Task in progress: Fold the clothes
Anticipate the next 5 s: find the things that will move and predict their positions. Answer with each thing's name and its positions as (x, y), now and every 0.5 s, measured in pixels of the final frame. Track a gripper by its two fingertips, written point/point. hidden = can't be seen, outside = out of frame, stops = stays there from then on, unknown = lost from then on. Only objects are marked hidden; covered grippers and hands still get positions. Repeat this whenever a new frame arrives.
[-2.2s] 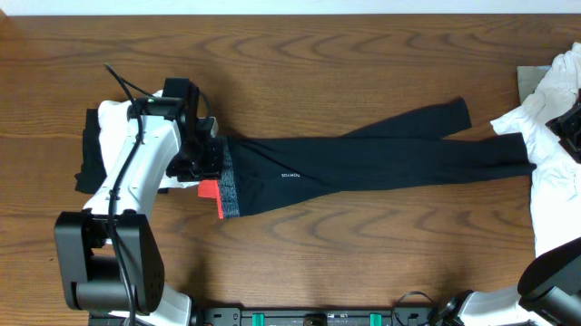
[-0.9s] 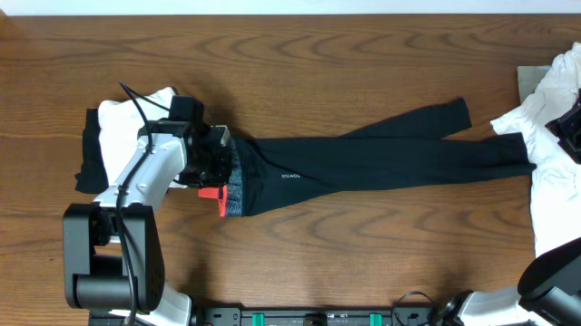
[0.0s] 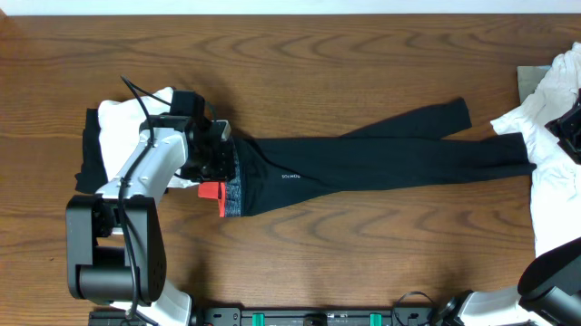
black leggings with red waistband: (360, 162) (360, 162) (347, 163) (340, 163) (340, 163) (340, 163) (340, 163) (340, 163) (340, 163) (340, 163) (336, 161)
robot's left gripper: (220, 175)/(235, 176) (227, 176)/(228, 176) (194, 167)/(195, 167) (176, 166)/(178, 166) (176, 166)/(177, 166) (176, 165)/(177, 165) (176, 165)/(177, 165) (176, 165)/(177, 165) (176, 165)/(177, 165) (176, 165)/(177, 165) (172, 160)/(173, 160)
robot's right gripper: (551, 124)/(562, 139) (551, 124)/(562, 140) (546, 129)/(559, 148) (516, 147)/(527, 160) (499, 163)/(507, 172) (494, 187)/(497, 190) (505, 166)/(511, 174) (501, 160)/(510, 171) (492, 166)/(497, 172) (507, 160)/(507, 160) (524, 158)/(524, 158)

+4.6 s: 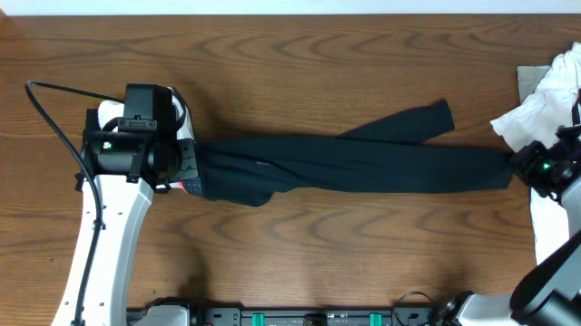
black leggings with red waistband: (340, 163) (335, 160) (329, 157) (323, 159) (306, 175) (302, 174) (328, 140) (322, 136) (320, 132) (322, 130) (320, 127)
robot's left gripper: (176, 165)/(177, 165) (166, 154)/(167, 154) (146, 149)/(148, 149) (143, 149)/(145, 149) (82, 177)/(84, 177) (72, 165)/(74, 164) (176, 75)/(177, 75) (206, 64)/(207, 65) (219, 59)/(221, 59) (229, 64)/(230, 64) (221, 48)/(222, 48)
robot's right gripper: (515, 157)/(515, 157) (527, 151)/(527, 151) (534, 129)/(534, 129) (563, 107)/(563, 107) outside outside outside (565, 123)/(565, 123) (545, 114)/(545, 114) (542, 110)/(543, 110) (539, 93)/(540, 94)

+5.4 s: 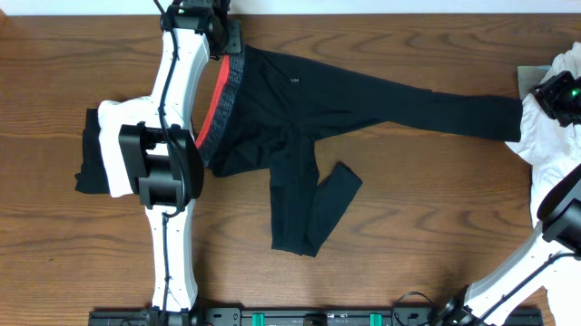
robot's left gripper: (220, 42)/(232, 42) (218, 79)/(231, 78) (232, 95)/(245, 95) (239, 115)/(252, 115) (239, 112)/(252, 113) (237, 117)/(251, 117) (221, 88)/(240, 89) (179, 95)/(207, 97) (157, 100)/(190, 103) stops
robot's right gripper: (534, 88)/(538, 94) (506, 107)/(514, 116) (517, 110)/(529, 121) (504, 108)/(504, 108) (541, 89)/(541, 89) (532, 81)/(537, 95) (569, 65)/(576, 83) (422, 103)/(445, 110) (350, 175)/(377, 166) (331, 202)/(360, 197) (366, 210)/(366, 210)

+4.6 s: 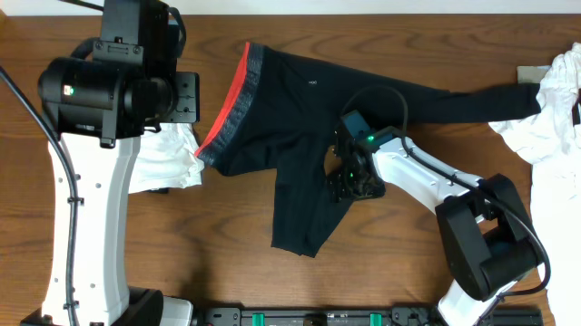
black leggings with red waistband: (327, 123) (330, 123) (337, 125) (343, 126) (345, 128) stops
robot's left gripper: (155, 98)/(189, 100) (155, 95)/(189, 97) (154, 88)/(191, 90) (154, 87)/(192, 89) (154, 84)/(192, 86) (153, 82)/(192, 84) (153, 81)/(193, 84) stops
robot's right gripper: (332, 199)/(357, 196) (382, 209)/(382, 209) (447, 214)/(447, 214) (511, 211)/(516, 213) (483, 195)/(508, 208) (458, 217)/(481, 230) (452, 218)/(471, 231) (462, 239)/(462, 239) (443, 207)/(461, 216) (437, 217)/(456, 222) (441, 221)/(449, 223)

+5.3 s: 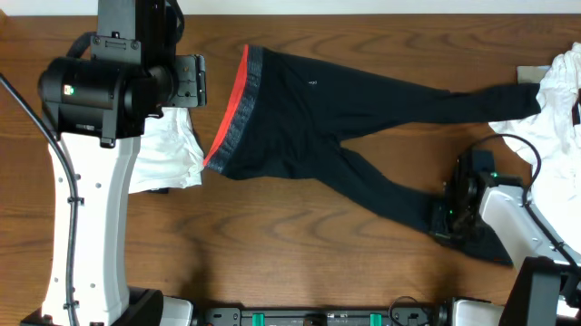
robot's left gripper: (151, 77)/(195, 79) (151, 73)/(195, 75) (151, 73)/(195, 75) (151, 73)/(195, 75) (151, 73)/(195, 75) (151, 73)/(195, 75) (151, 70)/(195, 72) (151, 70)/(195, 72) (151, 70)/(195, 72) (154, 90)/(196, 92) (190, 133)/(224, 136)
robot's right gripper: (440, 237)/(440, 237) (444, 198)/(444, 198) (451, 163)/(452, 163) (449, 168)/(467, 175) (431, 183)/(452, 189) (432, 207)/(452, 212) (437, 223)/(437, 223) (474, 182)/(474, 182) (513, 159)/(513, 159) (499, 168)/(499, 168) (510, 161)/(510, 161)

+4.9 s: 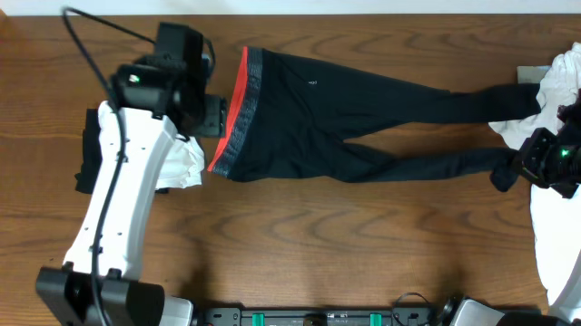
black leggings with red waistband: (346, 120) (346, 120) (346, 120) (344, 128) (343, 135) (341, 141) stops
robot's left gripper: (182, 123)/(218, 125) (203, 164)/(236, 167) (213, 172)/(232, 173) (202, 172)/(203, 172) (191, 162)/(192, 162) stops
robot's right gripper: (511, 162)/(511, 162) (512, 159)/(512, 159) (508, 165)/(508, 165) (522, 172)/(522, 172) (529, 183)/(531, 185) (491, 187)/(507, 197) (441, 207)/(462, 214) (402, 217)/(420, 220) (373, 214)/(389, 209) (364, 226)/(383, 213) (381, 220)/(381, 220)

